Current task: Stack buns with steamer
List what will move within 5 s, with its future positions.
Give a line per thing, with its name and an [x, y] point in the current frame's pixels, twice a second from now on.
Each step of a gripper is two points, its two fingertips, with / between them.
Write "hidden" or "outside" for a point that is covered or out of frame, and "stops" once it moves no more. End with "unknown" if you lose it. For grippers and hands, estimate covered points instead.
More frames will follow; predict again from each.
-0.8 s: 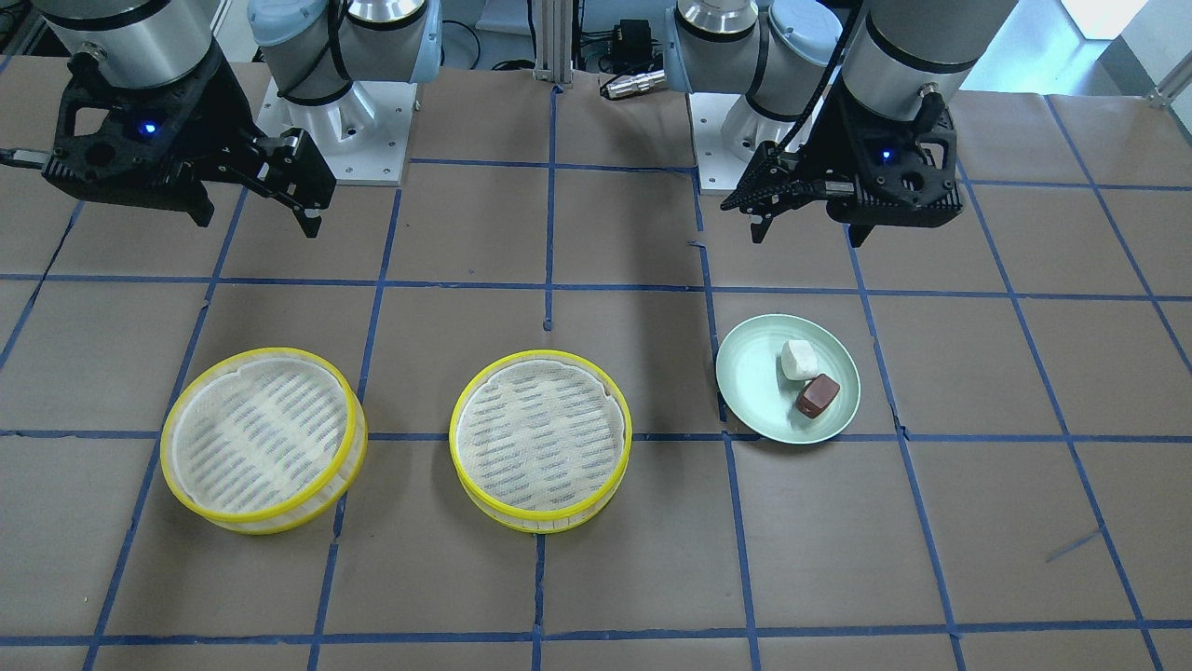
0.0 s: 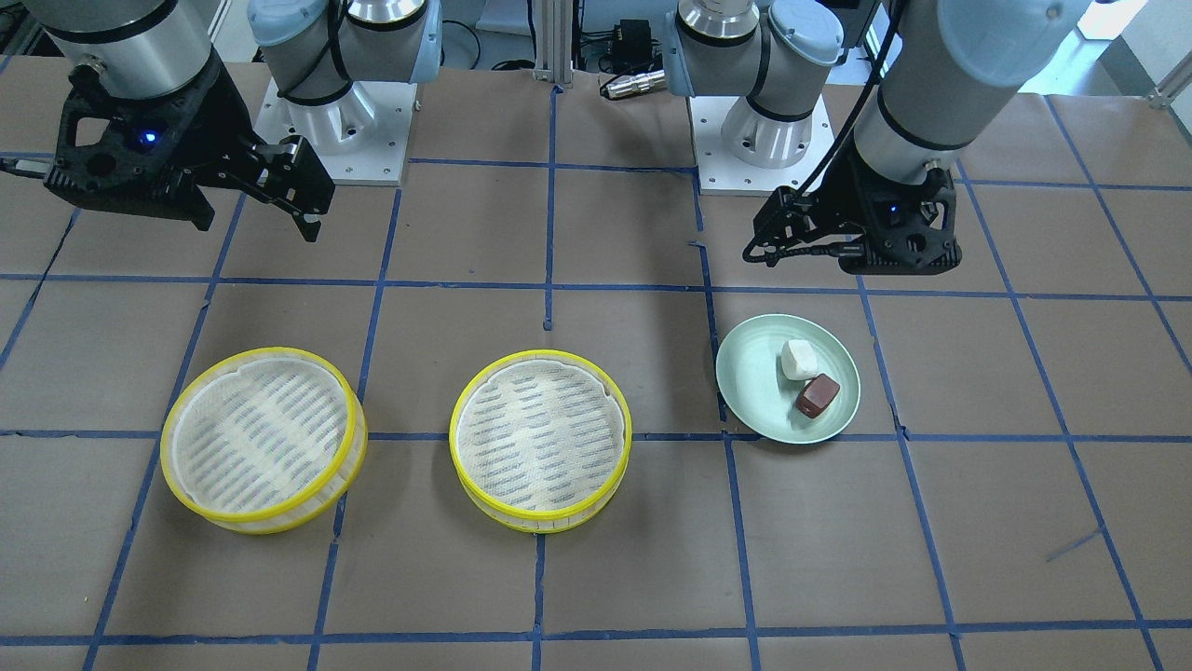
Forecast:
white bun: [799, 358] [799, 358] [799, 360] [798, 367] [754, 371] [630, 371] [556, 400] [497, 414] stops
yellow-rimmed steamer tray: [263, 440] [263, 440] [263, 440] [263, 440] [263, 440] [263, 440] [263, 440] [263, 440] [255, 433] [300, 440] [386, 442]
robot's left gripper: [853, 261]/[772, 261] [855, 314]/[786, 317] [833, 357]/[773, 358] [806, 358]/[778, 360] [778, 373]/[772, 374] [649, 375]/[642, 378] [565, 381]/[546, 392] [590, 373]/[538, 403] [708, 395]/[642, 406] [822, 400]/[757, 392] [841, 404]/[782, 385]
robot's right gripper: [311, 236]/[214, 226] [284, 251]/[187, 246] [212, 333]/[123, 329] [197, 409]/[113, 407] [197, 434]/[115, 433] [208, 429]/[132, 430] [205, 428]/[134, 428] [191, 430]/[162, 430] [164, 428]/[158, 428] [183, 431]/[176, 431] [316, 426]/[310, 425]

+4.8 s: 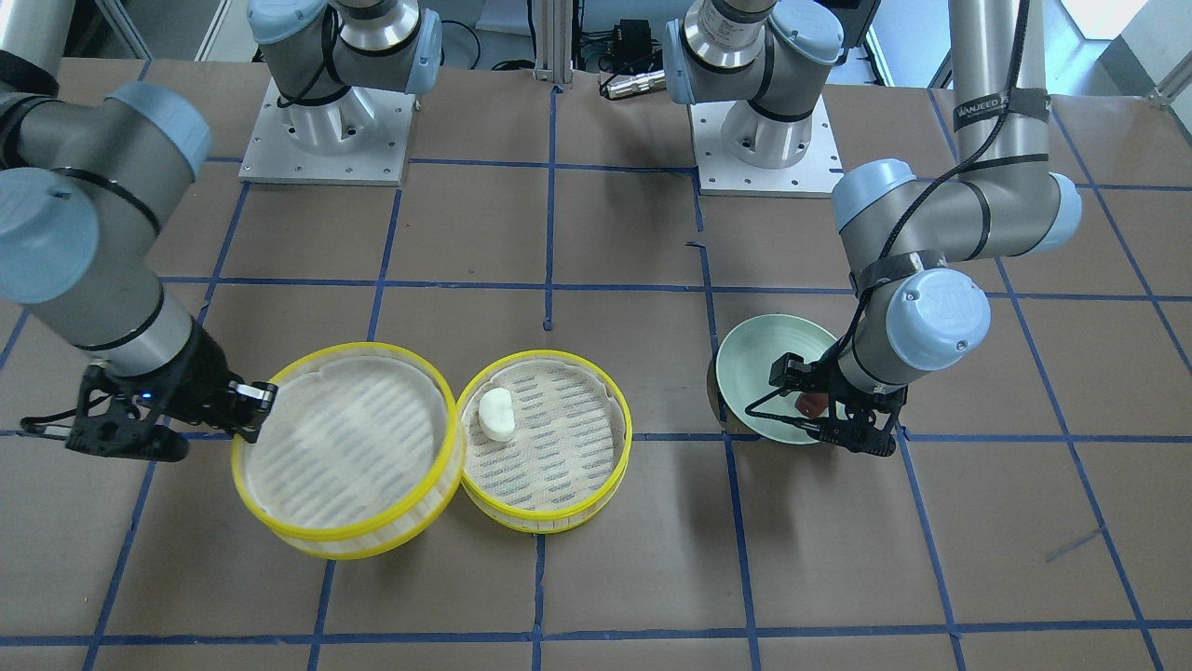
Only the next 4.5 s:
brown bun: [816, 395] [814, 397] [811, 399] [763, 389] [696, 388] [628, 389] [566, 390] stops
yellow-rimmed steamer tray: [348, 449] [434, 433] [518, 417] [531, 416] stops
robot's left gripper: [845, 404]/[783, 389] [823, 399]/[782, 384] [810, 399]/[803, 397] [762, 389]/[757, 389] [663, 386]/[659, 389] [616, 371]/[595, 396] [636, 359]/[595, 403] [732, 348]/[669, 374] [832, 283]/[743, 291] [827, 226]/[741, 233]
robot's right gripper: [253, 433]/[246, 432] [387, 407]/[381, 406] [430, 389]/[424, 387] [443, 389]/[436, 388] [449, 390]/[443, 389] [452, 392]/[444, 390] [452, 394]/[396, 384] [352, 327]/[264, 318] [326, 226]/[228, 221] [314, 221]/[213, 215]

